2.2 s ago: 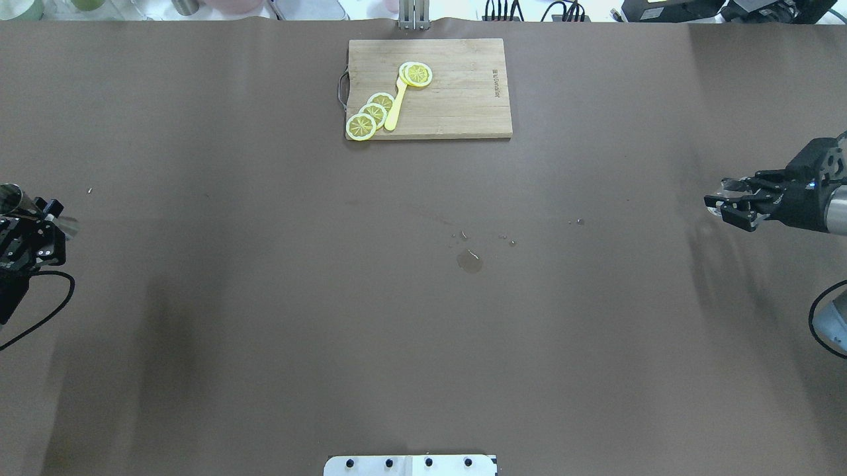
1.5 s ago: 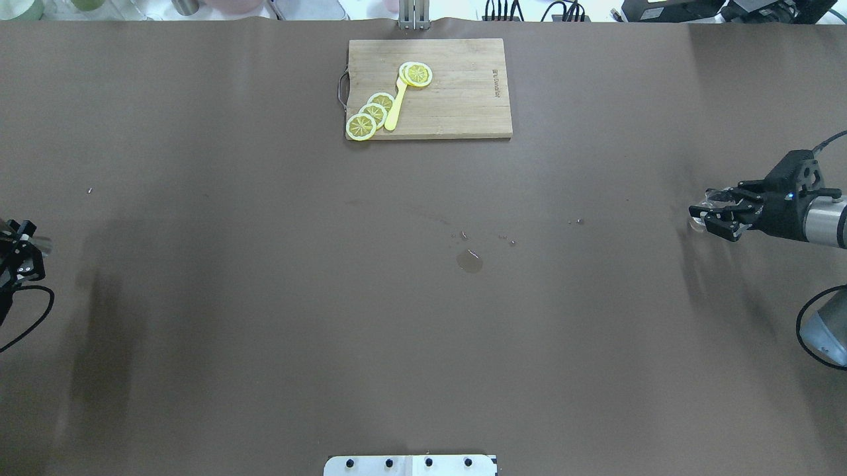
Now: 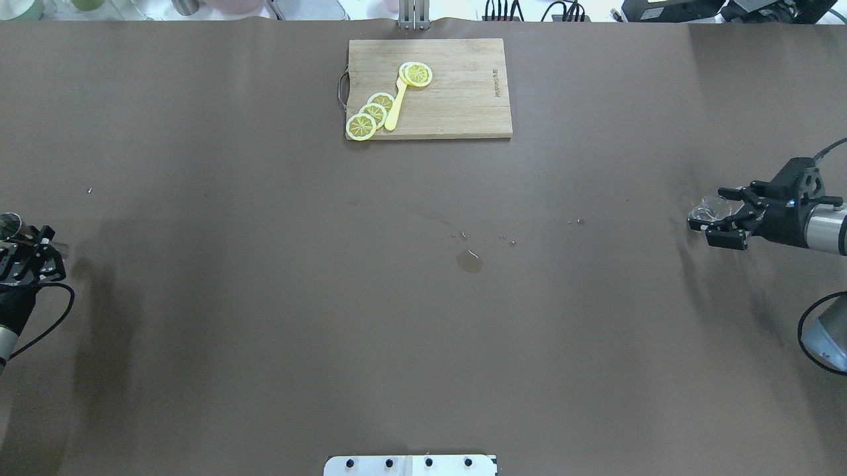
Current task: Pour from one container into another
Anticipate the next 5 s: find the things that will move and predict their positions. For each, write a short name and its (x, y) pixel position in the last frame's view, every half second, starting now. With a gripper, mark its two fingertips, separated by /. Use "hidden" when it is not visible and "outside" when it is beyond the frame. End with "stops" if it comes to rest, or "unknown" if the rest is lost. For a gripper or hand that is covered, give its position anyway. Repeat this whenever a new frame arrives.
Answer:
steel double-cone jigger: (30, 237) (40, 237) (50, 237) (53, 238) (56, 239) (59, 239) (62, 240) stops
robot's left gripper: (40, 228)/(52, 227) (61, 225)/(72, 224) (64, 226)/(75, 225) (66, 226)/(77, 226) (67, 227)/(79, 227) (70, 228)/(81, 227) (73, 229)/(86, 229) (58, 232)/(99, 231) (53, 234)/(103, 233) (53, 233)/(103, 232) (46, 239)/(97, 239)
robot's right gripper: (690, 221)/(718, 193) (689, 219)/(715, 190) (716, 203)/(742, 175) (762, 188)/(789, 164) (812, 228)/(841, 211) (841, 249)/outside outside outside outside outside outside

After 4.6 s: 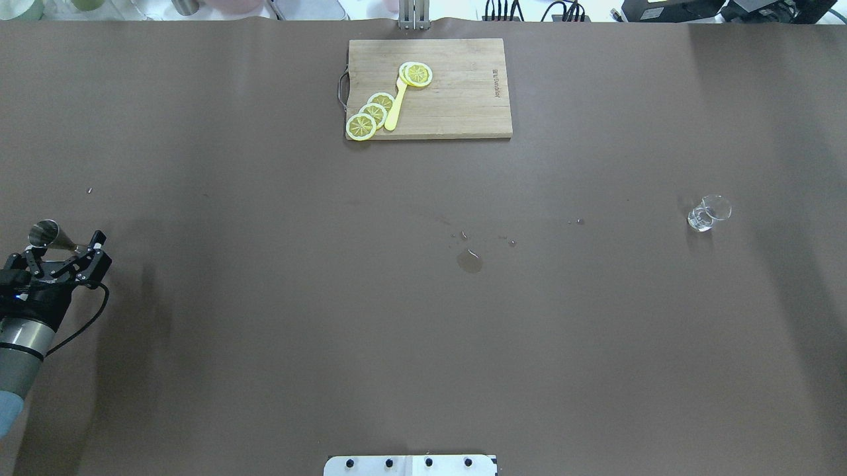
robot's left gripper: (53, 233)/(103, 233) (44, 240)/(96, 241) (27, 257)/(80, 261) (17, 271)/(72, 279) (19, 261)/(76, 276) (65, 217)/(122, 241) (116, 148)/(173, 176) (131, 67)/(189, 100) (117, 54)/(172, 89) (79, 91)/(128, 117) outside/(40, 109)

